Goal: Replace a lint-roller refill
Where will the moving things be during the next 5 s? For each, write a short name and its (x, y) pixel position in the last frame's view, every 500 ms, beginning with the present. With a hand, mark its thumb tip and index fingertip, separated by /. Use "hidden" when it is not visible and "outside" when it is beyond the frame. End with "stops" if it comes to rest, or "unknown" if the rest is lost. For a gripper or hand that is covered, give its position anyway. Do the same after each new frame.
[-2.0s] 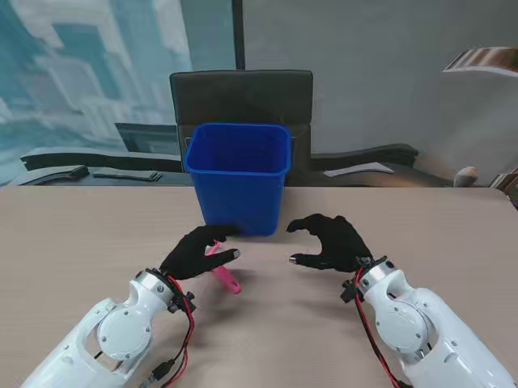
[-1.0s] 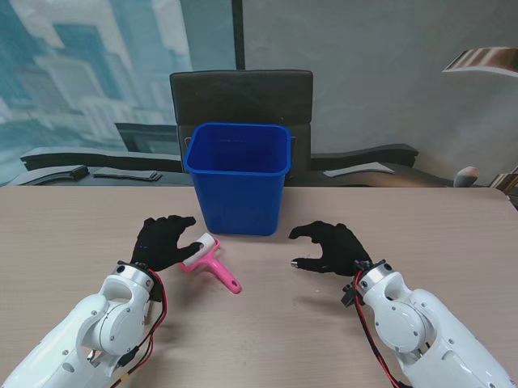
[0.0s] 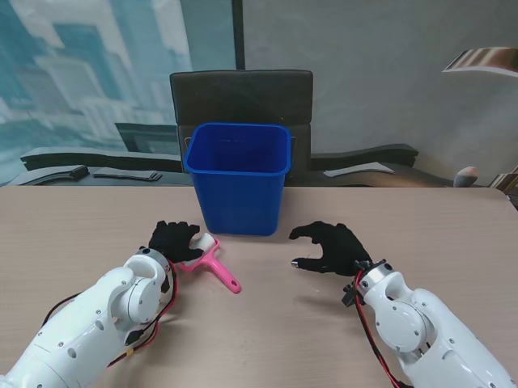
pink lint-roller handle: (214, 265) (215, 264) (213, 266) (210, 272) (219, 262) (231, 249) (248, 244) (267, 247) (280, 248) (287, 249) (283, 251)
white lint roll with pink ends: (198, 250) (200, 248) (199, 249) (196, 250) (205, 248) (215, 241) (230, 241) (248, 246) (254, 246) (260, 246) (255, 246)
left robot hand: (202, 252)/(198, 228) (205, 253)/(204, 228) (204, 256)/(203, 229) (201, 257)/(199, 228) (210, 255)/(206, 225) (219, 250)/(217, 220) (234, 247)/(230, 217) (249, 251)/(244, 220) (234, 246)/(246, 226) (248, 257)/(251, 227) (255, 262)/(249, 230)
right robot hand: (292, 263)/(290, 237) (293, 263)/(290, 237) (294, 263)/(291, 237) (289, 264)/(287, 238) (273, 270)/(267, 240) (269, 272)/(261, 236) (256, 272)/(259, 226) (253, 265)/(263, 223) (270, 260)/(269, 233) (276, 260)/(275, 237) (271, 264)/(270, 240)

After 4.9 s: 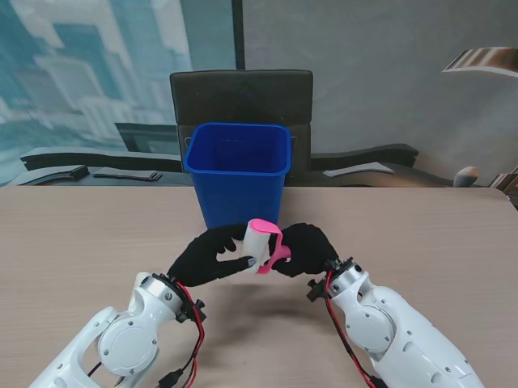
pink lint-roller handle: (284, 251) (279, 254) (277, 257) (277, 251) (275, 244) (276, 242) (276, 242) (277, 243) (281, 247) (290, 249) (304, 243)
white lint roll with pink ends: (256, 246) (250, 248) (245, 250) (242, 248) (240, 245) (239, 242) (240, 241) (244, 242) (252, 246) (246, 244) (242, 190)
left robot hand: (254, 261)/(249, 229) (259, 264)/(246, 234) (256, 267)/(245, 233) (253, 267)/(242, 231) (251, 264)/(239, 229) (250, 261)/(238, 226) (253, 261)/(239, 227) (258, 263)/(242, 228) (265, 268)/(249, 231) (261, 264)/(245, 228) (257, 209)/(239, 172)
right robot hand: (272, 264)/(271, 239) (267, 268)/(266, 242) (260, 274)/(264, 240) (254, 261)/(263, 230) (253, 247)/(259, 225) (256, 237)/(258, 222) (257, 233)/(260, 221) (261, 231)/(262, 220) (270, 234)/(270, 219) (266, 244)/(276, 231) (278, 242)/(292, 233)

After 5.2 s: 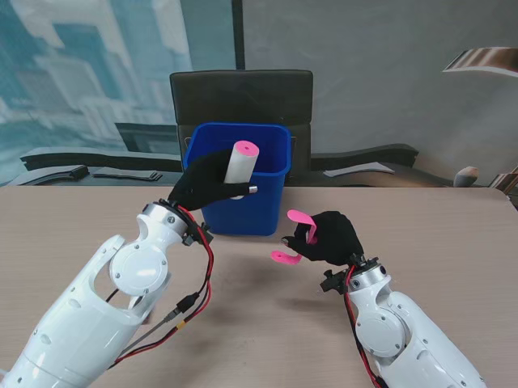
pink lint-roller handle: (309, 240) (311, 241) (311, 242) (309, 243) (302, 245) (298, 246) stops
white lint roll with pink ends: (240, 170) (244, 129) hidden hidden hidden hidden hidden hidden hidden hidden hidden
white lint roll with pink ends: (141, 297) (141, 297) (141, 297) (141, 297) (141, 297) (141, 297) (141, 297) (142, 297) (149, 298) (150, 299) (153, 296)
left robot hand: (257, 189)/(236, 152) (254, 145)/(239, 116) (248, 132)/(236, 101) (203, 182)/(200, 155) (154, 272)/(178, 248) (128, 291)/(165, 268) (120, 289)/(160, 269) (126, 293)/(162, 275) (135, 299)/(169, 286) (136, 301)/(169, 288) (143, 301)/(165, 281)
right robot hand: (282, 240)/(297, 233) (284, 240)/(299, 234) (284, 240)/(299, 234) (281, 243)/(296, 236) (275, 246)/(289, 240) (271, 248)/(286, 242) stops

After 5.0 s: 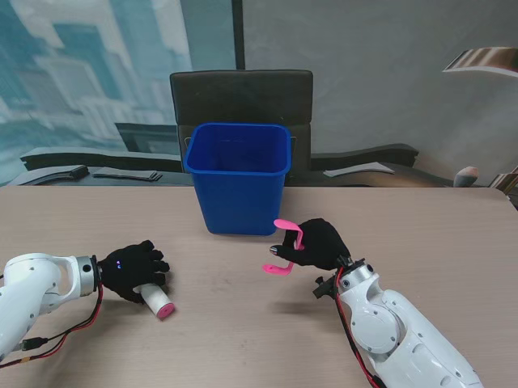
white lint roll with pink ends: (153, 296) (181, 290) (213, 239) (239, 225) (251, 232) (252, 234) (255, 235) (257, 236) (253, 226) (256, 232) (259, 236)
left robot hand: (143, 301)/(164, 280) (174, 305)/(183, 273) (217, 262)/(208, 228) (248, 249)/(231, 217) (262, 257)/(242, 224) (264, 259)/(245, 227) (267, 258)/(246, 228) (270, 258)/(248, 229) (265, 251)/(244, 222) (271, 256)/(248, 226) (275, 260)/(251, 228)
right robot hand: (270, 249)/(285, 242) (271, 248)/(286, 244) (276, 234)/(283, 255) (271, 234)/(274, 260) (269, 231)/(274, 258) (270, 230)/(275, 257) (269, 232)/(274, 258) (268, 234)/(274, 258) (270, 234)/(277, 259) stops

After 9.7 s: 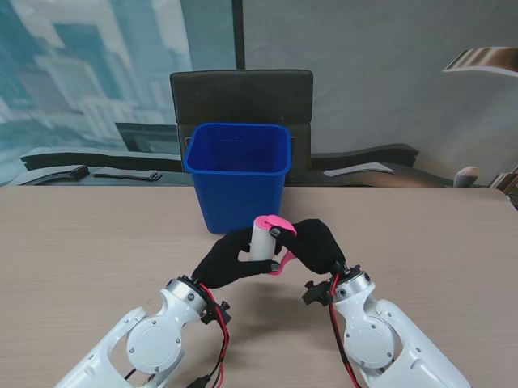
pink lint-roller handle: (291, 250) (290, 250) (288, 249) (287, 250) (286, 250) (285, 251) (284, 250) (281, 248) (281, 245) (284, 243) (290, 240)
white lint roll with pink ends: (262, 241) (260, 242) (257, 242) (256, 242) (255, 242) (254, 243) (252, 242) (248, 240) (250, 239) (253, 240) (260, 237)
left robot hand: (278, 266)/(255, 231) (275, 267)/(252, 232) (271, 267)/(250, 231) (269, 266)/(251, 229) (267, 266)/(251, 227) (266, 266)/(252, 226) (264, 265)/(251, 224) (262, 262)/(248, 221) (265, 262)/(248, 222) (270, 264)/(248, 225) (265, 259)/(250, 224)
right robot hand: (270, 231)/(277, 252) (271, 230)/(275, 232) (275, 227)/(271, 218) (276, 229)/(273, 219) (276, 230)/(274, 221) (278, 232)/(276, 222) (283, 241)/(281, 229) (281, 266)/(276, 233) (289, 260)/(275, 224) (292, 254)/(282, 231) (300, 249)/(295, 228)

